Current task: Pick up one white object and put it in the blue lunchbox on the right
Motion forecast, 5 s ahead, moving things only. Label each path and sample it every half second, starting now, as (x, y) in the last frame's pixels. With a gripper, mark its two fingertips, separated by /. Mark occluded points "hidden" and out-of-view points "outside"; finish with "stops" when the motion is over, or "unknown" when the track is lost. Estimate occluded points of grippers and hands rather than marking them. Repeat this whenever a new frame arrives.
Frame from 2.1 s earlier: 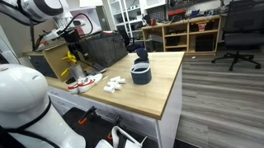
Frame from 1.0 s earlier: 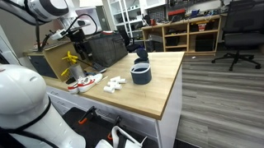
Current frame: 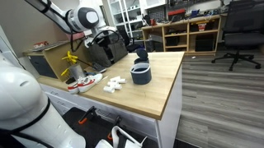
gripper: (113, 63)/(110, 59) (113, 64)/(110, 60) (113, 71)/(111, 66) (114, 75)/(112, 70) (113, 76)/(112, 71) (118, 78)/(116, 73) (116, 81)/(116, 76) (116, 81)/(116, 76) (117, 81)/(117, 77) stops

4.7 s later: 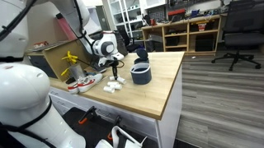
white cylinder: (115, 78) (114, 77) (113, 70) (119, 65) (129, 65) (133, 64) (137, 63) (139, 66) hidden hidden hidden
gripper: (117, 79)/(117, 78) (116, 79)/(116, 77) (116, 71)/(115, 70) (121, 67)/(121, 66) (131, 67)/(131, 65) (133, 64)/(134, 62) (137, 65)/(139, 63) (140, 69)/(142, 67) (141, 70)/(143, 67) (131, 66)/(135, 59) (115, 65)/(117, 59)

